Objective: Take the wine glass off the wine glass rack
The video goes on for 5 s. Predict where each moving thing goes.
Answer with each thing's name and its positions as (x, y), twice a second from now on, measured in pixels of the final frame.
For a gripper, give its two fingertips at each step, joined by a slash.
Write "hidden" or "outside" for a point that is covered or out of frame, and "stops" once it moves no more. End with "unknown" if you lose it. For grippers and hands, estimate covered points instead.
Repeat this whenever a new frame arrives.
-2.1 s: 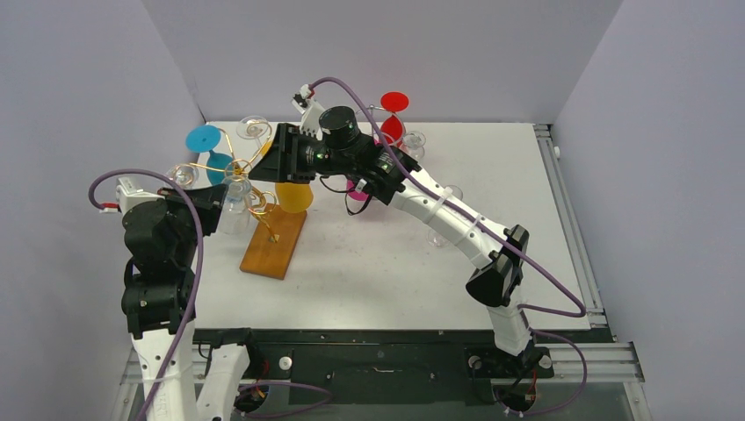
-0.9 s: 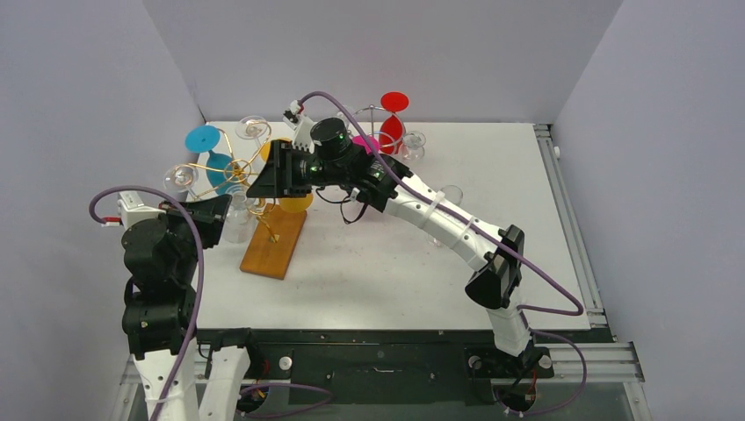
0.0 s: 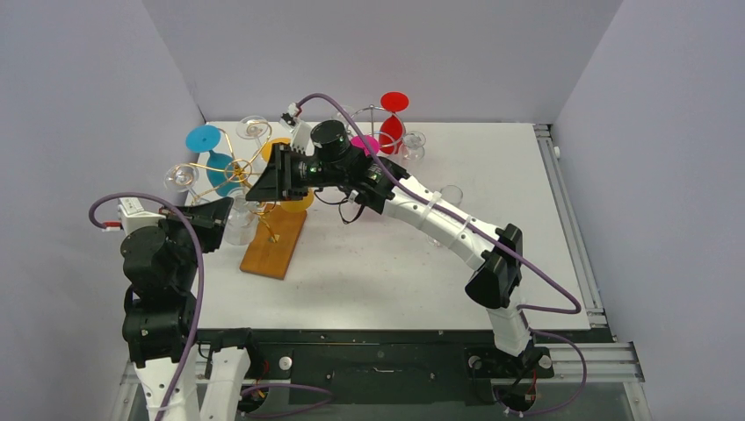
clear short-stemmed wine glass: (240, 220) (243, 222) (245, 229) (246, 234) (249, 239) (264, 245) (279, 251) (310, 241) (360, 190) (410, 124) (416, 114)
robot's left gripper: (229, 198)/(229, 197) (229, 206)/(229, 205) (231, 215)/(231, 214) (233, 218)/(234, 217) (237, 223)/(237, 221) (245, 230)/(246, 228) (265, 240)/(265, 239) (278, 228)/(281, 218) (303, 193)/(315, 178) (365, 155)/(383, 145) (378, 127)/(390, 123)
robot's right gripper: (246, 199)/(252, 199) (246, 202)/(250, 202) (246, 209)/(249, 209) (247, 214)/(250, 214) (248, 220)/(252, 221) (257, 230)/(260, 231) (280, 243)/(282, 244) (313, 240)/(314, 241) (373, 180)/(373, 182) (444, 112)/(441, 114) (456, 114)/(451, 115)

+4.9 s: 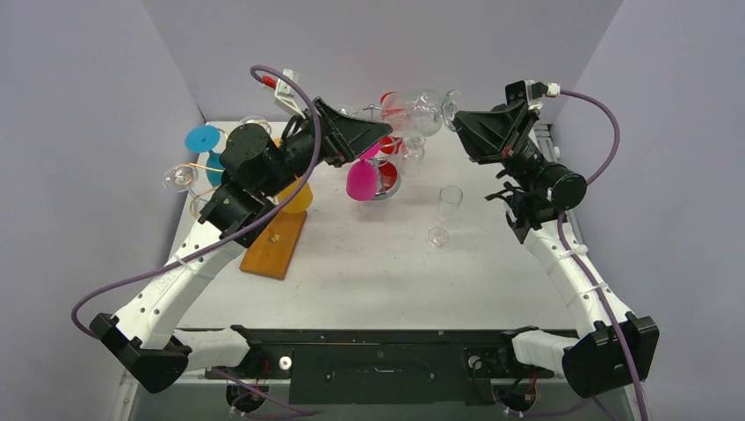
clear short-stemmed wine glass: (418, 113) (406, 122) (398, 126) (392, 148) (397, 182) hidden hidden (407, 237) stops
robot's left gripper: (377, 129)/(389, 125) (388, 120)/(393, 123) (390, 132)/(389, 133) (391, 150)/(392, 151) (399, 184)/(402, 184) (419, 230)/(422, 231) (423, 243)/(425, 244) (415, 240)/(417, 240) (412, 236)/(421, 238) (410, 224)/(427, 229) (397, 197)/(418, 202)
robot's right gripper: (456, 113)/(452, 115) (443, 121)/(438, 122) (444, 117)/(439, 119) (433, 114)/(422, 130) (480, 130)/(490, 149) (487, 139)/(505, 156) (483, 145)/(502, 163) (484, 148)/(503, 165) (484, 148)/(503, 165) (483, 148)/(503, 165) (476, 148)/(496, 165)

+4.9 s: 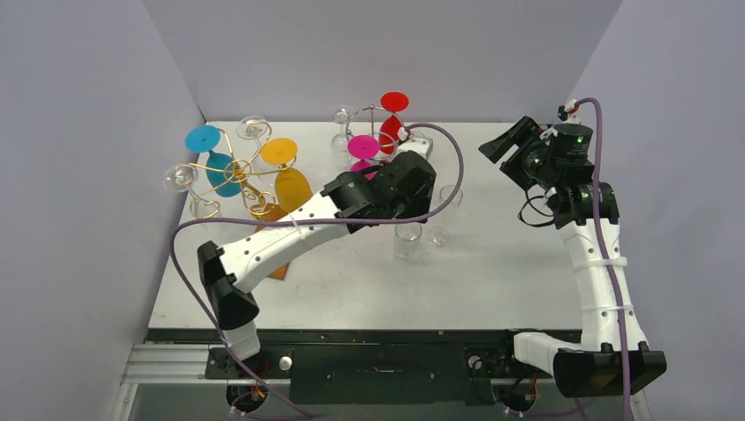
clear tall champagne flute: (200, 201) (200, 201) (200, 201) (200, 201) (200, 201) (200, 201) (200, 201) (199, 201) (192, 203) (183, 206) (180, 208)
robot's left gripper: (403, 203)/(423, 208) (306, 178)/(331, 177) (183, 199)/(212, 184) (149, 204)/(166, 183) (158, 193)/(169, 173) (163, 197)/(173, 180) (168, 187)/(175, 174) (173, 186)/(176, 178) (172, 188)/(175, 182) (172, 181)/(173, 178) (173, 181)/(174, 178)
robot's right gripper: (481, 148)/(500, 165) (406, 139)/(426, 151) (348, 151)/(369, 160) (343, 154)/(363, 162) (358, 161)/(379, 167) (376, 170)/(397, 175) stops

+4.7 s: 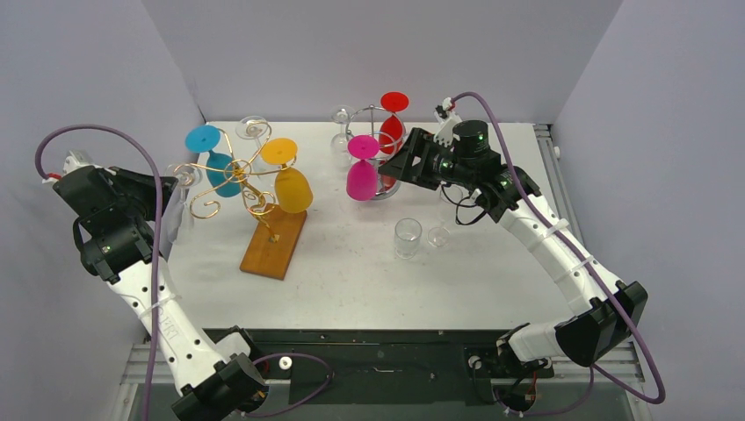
clear tall champagne flute: (178, 207) (182, 208) (181, 205) (180, 201) (181, 197) (195, 192) (201, 190) (197, 196) (191, 205) (174, 207) (150, 183)
robot's left gripper: (172, 180)/(173, 178) (173, 180)/(174, 178) (170, 181)/(171, 178) (165, 174)/(165, 172) (166, 167)/(167, 165) (187, 159)/(187, 157) (189, 162)/(190, 160) (189, 169)/(190, 167) (183, 181)/(184, 179) (162, 187)/(163, 184) (136, 160)/(137, 157)

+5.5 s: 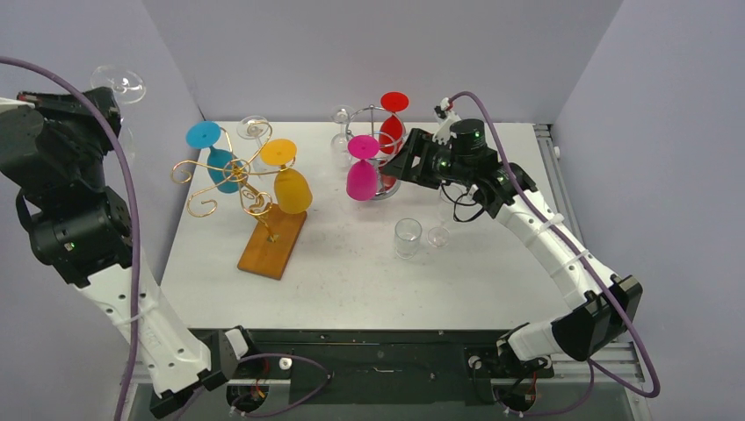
clear tall champagne flute: (121, 119) (150, 48) (213, 28) (288, 46) (362, 65) (396, 79) (413, 87) (417, 87) (422, 89) (431, 92) (457, 87)
robot's left gripper: (104, 90)/(105, 87) (130, 12)/(130, 10) outside outside (343, 33)/(343, 31) (369, 49)/(368, 47) (381, 55)/(380, 53) (383, 55)/(382, 52) (385, 58)/(384, 56) (381, 58)/(380, 56) (391, 86)/(379, 53)
robot's right gripper: (382, 171)/(401, 176) (379, 166)/(398, 172) (383, 155)/(403, 161) (414, 128)/(435, 138) (418, 126)/(439, 134) (431, 122)/(438, 128) (451, 119)/(450, 120) (452, 118)/(446, 120) (453, 118)/(437, 117) (457, 112)/(452, 111) (480, 99)/(478, 99)

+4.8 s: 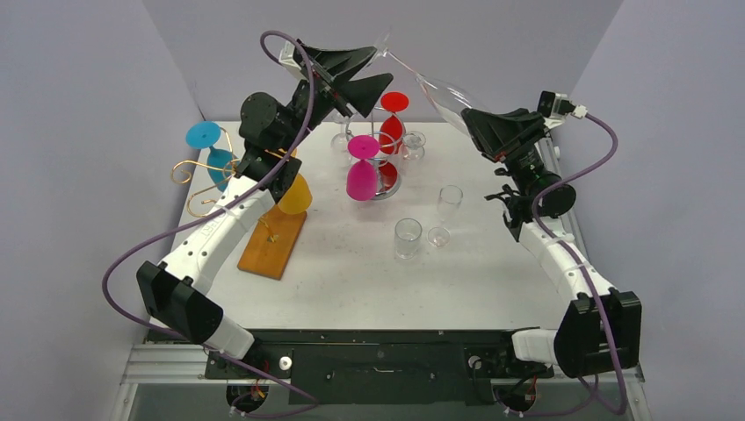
clear tall champagne flute: (438, 92) (494, 77) (529, 132) (514, 157) (497, 182) (481, 206) stops
robot's left gripper: (391, 74)/(377, 50) (390, 123)/(397, 95) (376, 140)/(399, 124) (351, 163)/(381, 161) (344, 177)/(375, 177) (343, 176)/(374, 177) (341, 180)/(373, 181) (339, 180)/(371, 181) (328, 170)/(362, 168) (218, 141)/(256, 120) (169, 149)/(189, 122)
robot's right gripper: (469, 109)/(466, 107) (521, 79)/(523, 81) (528, 122)/(533, 125) (513, 160)/(518, 162) (488, 181)/(494, 182) (477, 189)/(482, 190) (476, 190)/(484, 192) (476, 183)/(488, 186) (484, 171)/(505, 178) (455, 147)/(484, 157) (440, 150)/(468, 158)

